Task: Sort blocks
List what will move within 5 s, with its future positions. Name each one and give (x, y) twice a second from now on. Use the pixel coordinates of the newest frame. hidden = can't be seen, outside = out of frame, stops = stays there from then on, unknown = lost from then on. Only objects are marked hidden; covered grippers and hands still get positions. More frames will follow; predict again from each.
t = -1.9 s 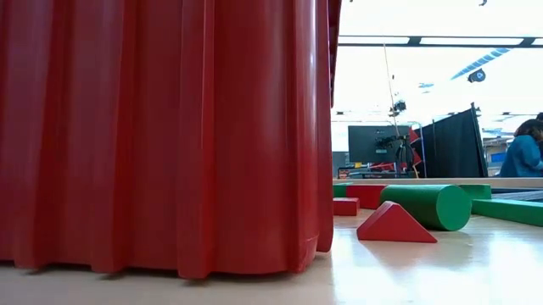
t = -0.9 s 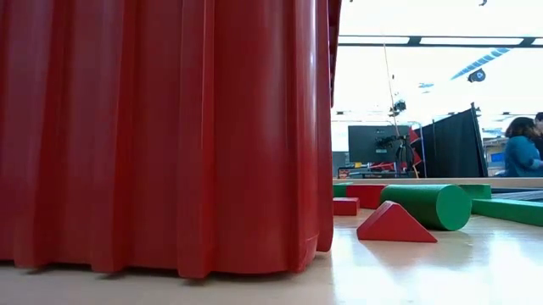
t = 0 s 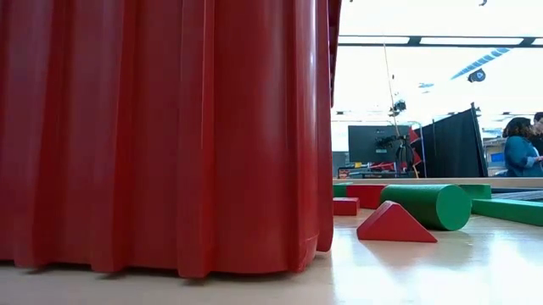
red rectangular block: (367, 197) (367, 197) (367, 197) (367, 197) (367, 197) (367, 197) (367, 197) (367, 197) (362, 197) (357, 197) (353, 197)

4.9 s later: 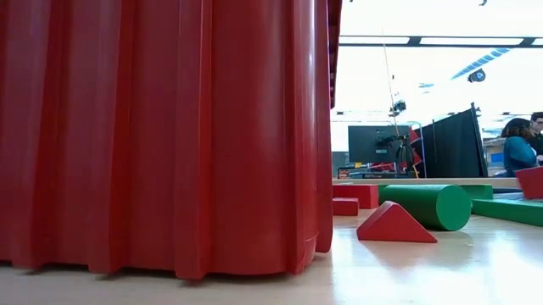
red plastic bin: (160, 134) (160, 134) (160, 134) (160, 134) (159, 134) (155, 136) (153, 137) (153, 137) (154, 136) (153, 136) (148, 137)
red arch block: (536, 183) (520, 184) (504, 185) (497, 186) stops

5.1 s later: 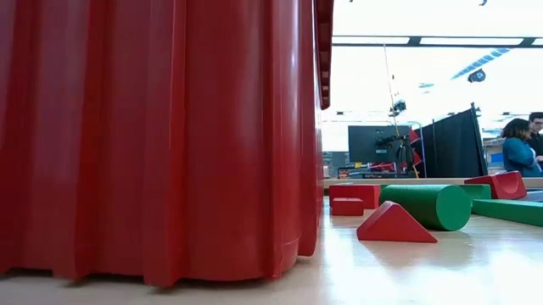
red plastic bin: (147, 137) (147, 137) (174, 136) stops
red triangular block: hidden (338, 7) (366, 148) (365, 170) (364, 191) (363, 204) stops

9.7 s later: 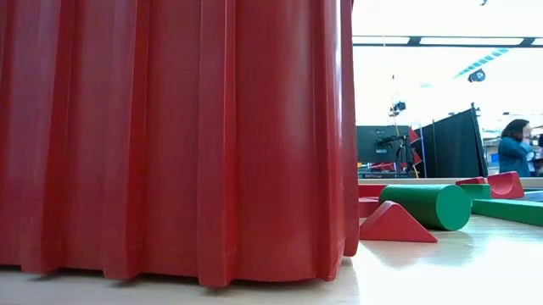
small red block: hidden hidden (358, 33) (362, 135) (365, 197) stops

